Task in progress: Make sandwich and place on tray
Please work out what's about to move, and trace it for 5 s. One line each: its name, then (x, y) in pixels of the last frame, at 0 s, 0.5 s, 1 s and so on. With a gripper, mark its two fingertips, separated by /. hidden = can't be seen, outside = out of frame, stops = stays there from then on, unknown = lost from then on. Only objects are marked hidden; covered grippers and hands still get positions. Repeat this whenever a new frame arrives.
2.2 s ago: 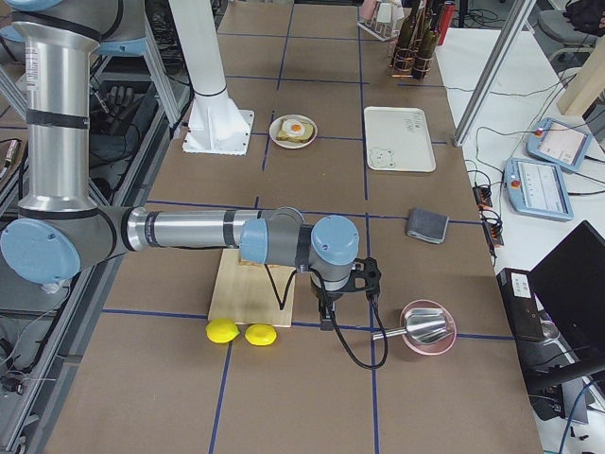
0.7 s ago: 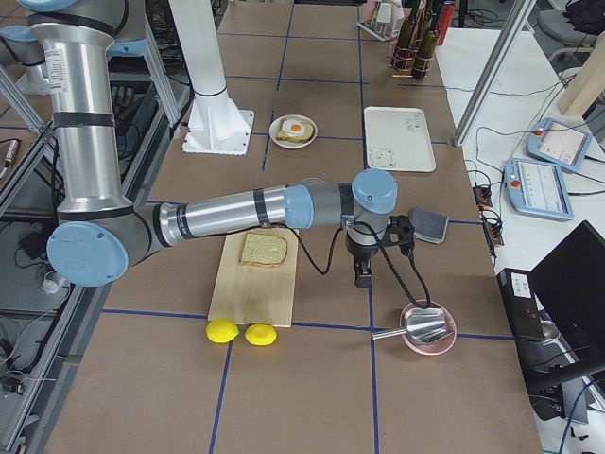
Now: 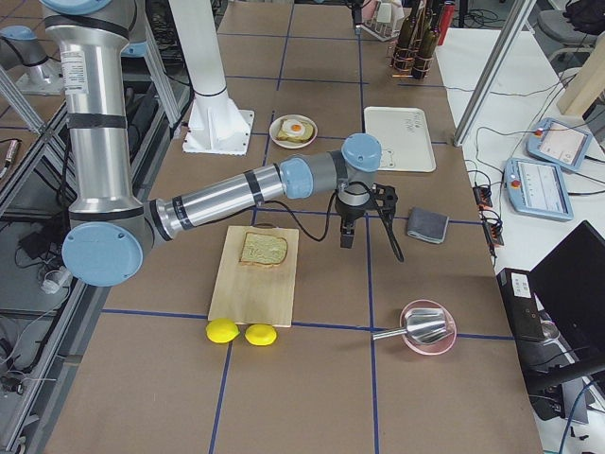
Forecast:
plain bread slice: (263, 250) (263, 250) (263, 250) (263, 250) (263, 250) (263, 250) (262, 253) (262, 251) (267, 234) (289, 190) (311, 147)
robot's left gripper: (354, 30)/(355, 35) (348, 43)/(351, 48) (344, 51)/(348, 56) stops
robot's right gripper: (346, 220)/(344, 247) (323, 226)/(320, 253) (291, 237)/(287, 263) (274, 241)/(270, 267) (268, 244)/(264, 268) (264, 252)/(261, 270) (262, 260)/(261, 268) (262, 261)/(262, 264) (268, 244)/(267, 246) (284, 202)/(284, 204) (312, 147)/(312, 149)

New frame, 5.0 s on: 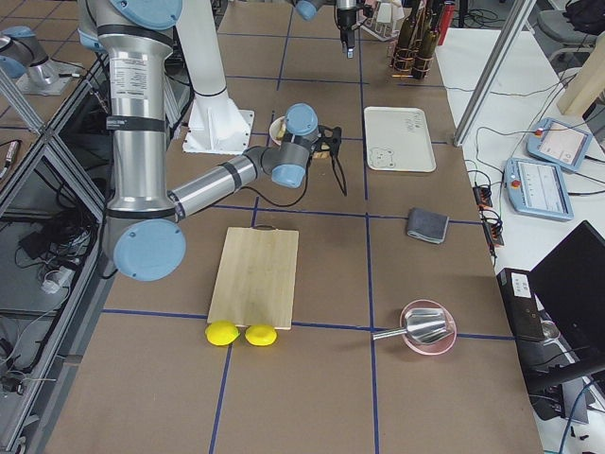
plain bread slice: (311, 148) (303, 140) (296, 132) stops
robot's left gripper: (343, 54)/(348, 59) (343, 55)/(348, 60) (343, 56)/(348, 61) (343, 56)/(348, 62) (344, 59)/(349, 65) (335, 71)/(339, 77) (319, 90)/(322, 97) (305, 105)/(307, 112) (298, 113)/(299, 117) (296, 116)/(296, 119) (293, 119)/(293, 122)
robot's right gripper: (312, 149)/(312, 150) (310, 123)/(309, 124) (297, 121)/(296, 122) (294, 125)/(294, 127) (298, 123)/(296, 136) (315, 121)/(309, 142) (319, 131)/(314, 151) (321, 136)/(319, 155) (326, 136)/(324, 156) stops

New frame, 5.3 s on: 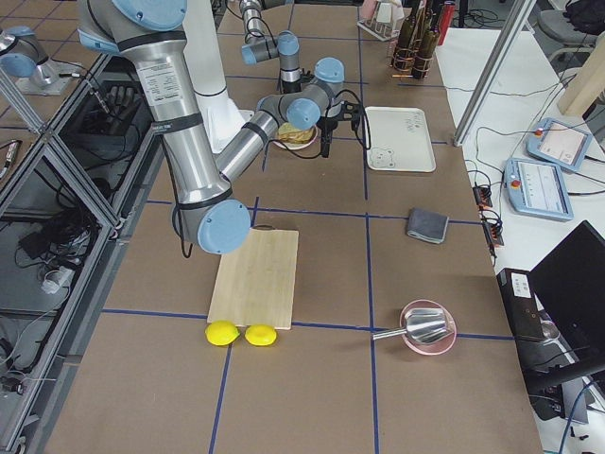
plain bread slice: (294, 129) (297, 129) (304, 122) (327, 109) (362, 109) (387, 115) (400, 119) (401, 123) stops
white plate with egg toast: (293, 131) (296, 132) (302, 126) (325, 114) (360, 115) (385, 121) (398, 126) (399, 130) stops
robot's left gripper: (292, 120)/(292, 121) (292, 118)/(292, 118) (298, 109)/(299, 109) (314, 101)/(314, 101) (342, 105)/(343, 105) (369, 111)/(370, 111) (379, 120)/(379, 120) (378, 123)/(380, 123) (369, 114)/(380, 116) (356, 90)/(366, 94) (345, 63)/(350, 70)
robot's right gripper: (327, 137)/(324, 157) (328, 137)/(326, 157) (334, 144)/(332, 164) (335, 166)/(338, 187) (336, 193)/(342, 215) (334, 202)/(340, 226) (334, 204)/(340, 228) (335, 204)/(340, 228) (335, 205)/(340, 229) (334, 212)/(339, 237) (331, 245)/(337, 272)

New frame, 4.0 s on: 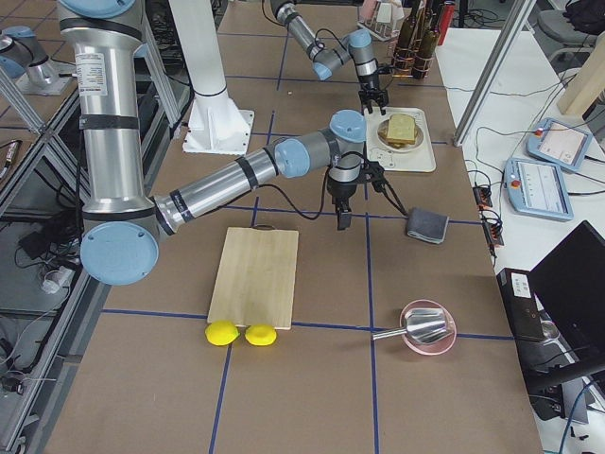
robot's left gripper: (369, 113)/(380, 115) (355, 89)/(366, 93) (345, 63)/(350, 69) (350, 31)/(350, 40) (352, 1)/(350, 11) outside/(339, 3) outside stops
robot's right gripper: (335, 205)/(340, 229) (334, 213)/(339, 237) (331, 246)/(337, 273) (326, 276)/(332, 309) (327, 282)/(332, 316) (327, 281)/(331, 315) (327, 281)/(329, 315) (326, 284)/(327, 319) (323, 293)/(322, 328) (326, 297)/(326, 332) (328, 296)/(329, 331)

